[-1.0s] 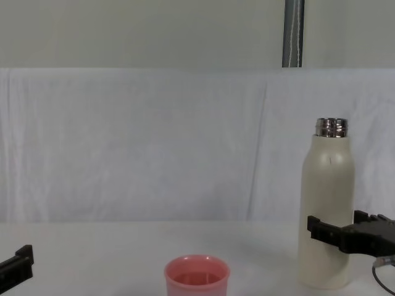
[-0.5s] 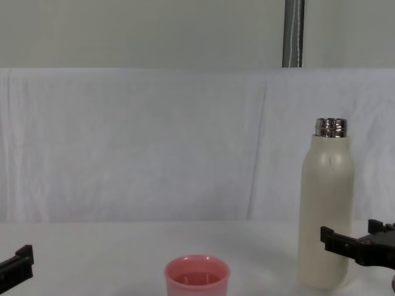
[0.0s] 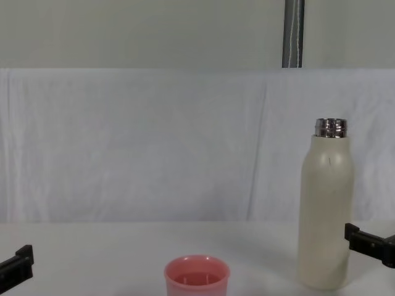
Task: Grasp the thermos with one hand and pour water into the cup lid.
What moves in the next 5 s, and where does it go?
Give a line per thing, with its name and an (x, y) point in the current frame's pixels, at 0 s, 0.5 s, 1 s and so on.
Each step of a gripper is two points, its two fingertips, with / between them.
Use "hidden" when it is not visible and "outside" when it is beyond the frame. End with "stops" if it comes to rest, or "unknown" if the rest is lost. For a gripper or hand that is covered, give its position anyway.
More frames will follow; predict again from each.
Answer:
robot's right gripper: (346, 224)/outside (341, 224)/(394, 219) (322, 238)/(373, 231) (316, 232)/(365, 225) (309, 231)/(357, 224) (304, 230)/(350, 223) (298, 231)/(344, 222) (299, 238)/(346, 225) stops

